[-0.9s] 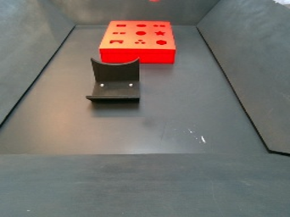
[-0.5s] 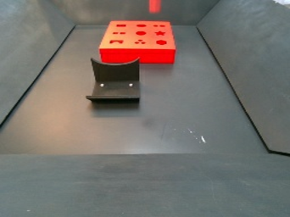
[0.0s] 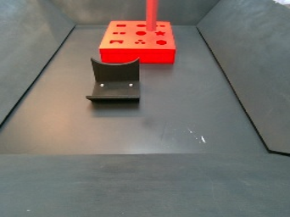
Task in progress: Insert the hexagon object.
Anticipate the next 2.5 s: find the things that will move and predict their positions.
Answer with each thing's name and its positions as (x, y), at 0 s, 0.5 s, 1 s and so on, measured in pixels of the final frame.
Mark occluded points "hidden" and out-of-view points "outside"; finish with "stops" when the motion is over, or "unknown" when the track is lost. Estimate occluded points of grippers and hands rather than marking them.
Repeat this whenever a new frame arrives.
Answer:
red hexagonal peg: (152, 14) (159, 18) (161, 20) stops

